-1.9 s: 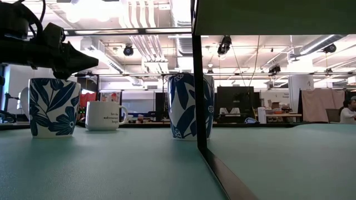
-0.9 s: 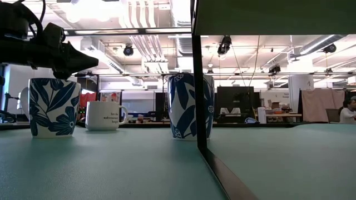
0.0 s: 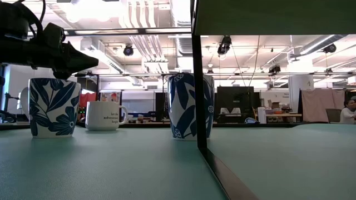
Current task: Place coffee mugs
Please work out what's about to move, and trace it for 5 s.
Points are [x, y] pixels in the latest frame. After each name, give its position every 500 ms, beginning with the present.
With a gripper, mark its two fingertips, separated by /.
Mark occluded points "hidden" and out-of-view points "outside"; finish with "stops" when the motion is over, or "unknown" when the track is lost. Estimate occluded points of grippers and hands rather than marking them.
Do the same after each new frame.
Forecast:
robot's left gripper: [97, 64]/[98, 62] [97, 64]/[98, 62] [98, 57]/[98, 55] [101, 28]/[100, 25] [132, 34]/[132, 31] outside outside outside outside outside outside

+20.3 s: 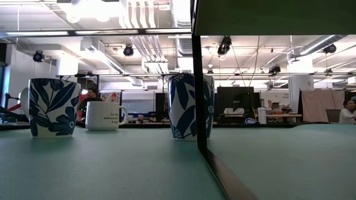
tall mug with blue leaves and berries: [191, 107] [191, 107] [191, 107] [191, 107] [191, 107] [191, 107] [191, 107] [191, 107] [192, 107] [229, 71] [249, 34]
robot's left gripper: outside outside outside outside outside outside outside [64, 11]/[63, 4] [67, 11]/[66, 4] [67, 11]/[67, 3] [75, 6]/outside
robot's right gripper: outside outside outside outside outside outside [212, 51]/[216, 55] [194, 86]/[202, 91] [200, 103]/[204, 104] [234, 76]/[234, 76] [267, 24]/[267, 24]

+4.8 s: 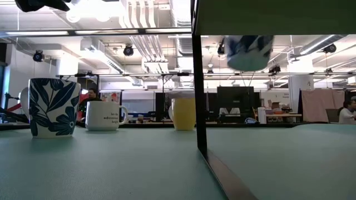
robot's left gripper: [69, 9]/[70, 2] [78, 7]/outside [85, 9]/[89, 1] [89, 5]/outside [91, 4]/outside [91, 4]/outside [92, 4]/outside [92, 4]/outside [92, 4]/outside [92, 4]/outside [90, 1]/outside
robot's right gripper: [251, 42]/[252, 42] outside outside outside outside outside outside outside outside outside outside

